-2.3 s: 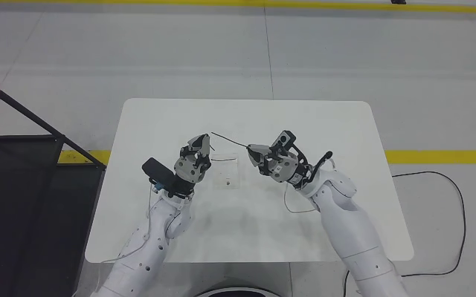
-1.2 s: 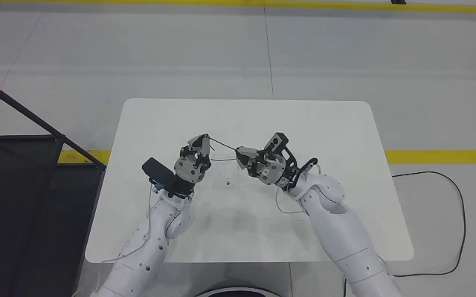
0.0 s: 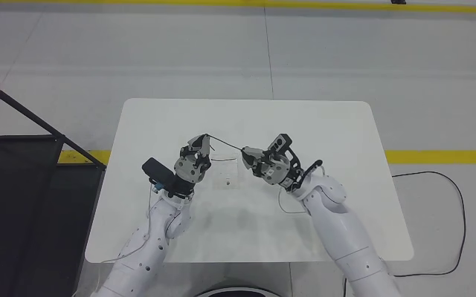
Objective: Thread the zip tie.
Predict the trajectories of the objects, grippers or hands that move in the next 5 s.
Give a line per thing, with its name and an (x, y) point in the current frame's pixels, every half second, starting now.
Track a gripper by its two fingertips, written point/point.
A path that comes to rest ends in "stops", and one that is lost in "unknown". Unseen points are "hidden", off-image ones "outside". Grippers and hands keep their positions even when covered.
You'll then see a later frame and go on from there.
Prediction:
black zip tie: (225, 143) (224, 143) (223, 143) (222, 143) (222, 143) (222, 143) (221, 143) (219, 144) (217, 144) (214, 142) (212, 142)
robot's right gripper: (242, 149)/(242, 149) (242, 152)/(242, 153) (238, 152)/(238, 153) (239, 150)/(238, 150) (240, 151)/(239, 151) (239, 150)/(239, 150) (237, 149)/(237, 150) (236, 150)/(236, 151) (233, 152)/(232, 152) (231, 149)/(231, 149) (226, 147)/(226, 147)

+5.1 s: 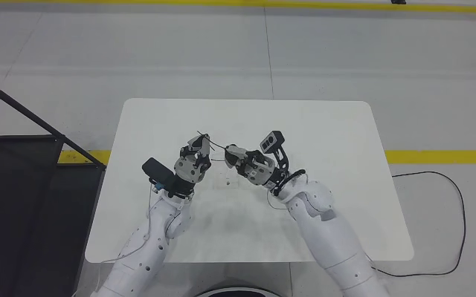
black zip tie: (212, 142) (211, 149) (213, 162) (213, 165) (210, 160) (210, 158) (218, 159) (223, 161) (225, 163) stops
black zip tie: (209, 143) (207, 149) (211, 161) (212, 165) (212, 163) (213, 162) (221, 163) (225, 166) (227, 168) stops
robot's left gripper: (206, 133)/(207, 134) (203, 139)/(204, 139) (207, 155)/(208, 155) (208, 155)/(208, 155) (204, 149)/(205, 150) (205, 147)/(205, 148) (214, 149)/(214, 149) (219, 152)/(219, 152) (222, 154)/(223, 154) stops
robot's right gripper: (226, 147)/(226, 147) (265, 150)/(236, 167) (286, 164)/(247, 172) (286, 165)/(248, 171) (289, 176)/(265, 158) (266, 186)/(255, 165) (241, 181)/(242, 163) (231, 179)/(232, 169) (230, 180)/(231, 171) (230, 175)/(230, 175) (230, 175)/(230, 175)

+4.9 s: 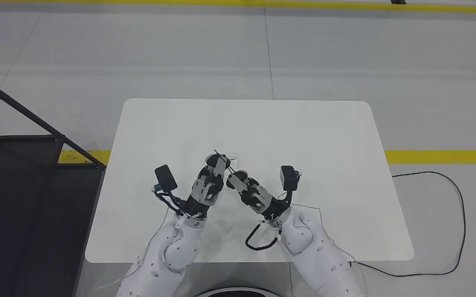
black zip tie: (226, 163) (227, 164) (227, 164) (227, 164) (227, 165) (229, 163) (238, 158) (239, 173) (241, 184) (238, 187) (234, 189)
black zip tie: (228, 169) (229, 169) (229, 169) (229, 169) (230, 169) (231, 168) (239, 162) (242, 176) (244, 186) (241, 189) (238, 192)
robot's left gripper: (224, 154)/(224, 154) (224, 154)/(224, 155) (224, 154)/(224, 155) (224, 155)/(224, 155) (224, 155)/(224, 155) (221, 153)/(226, 157) (202, 152)/(216, 172) (201, 155)/(195, 165) (203, 162)/(196, 171) (216, 179)/(202, 180) (220, 180)/(211, 181)
robot's right gripper: (230, 175)/(230, 175) (231, 177)/(231, 171) (231, 175)/(231, 174) (232, 175)/(232, 173) (232, 174)/(233, 174) (234, 173)/(234, 173) (245, 165)/(245, 165) (249, 184)/(249, 184) (251, 190)/(251, 190) (244, 195)/(244, 195) (244, 195)/(244, 195)

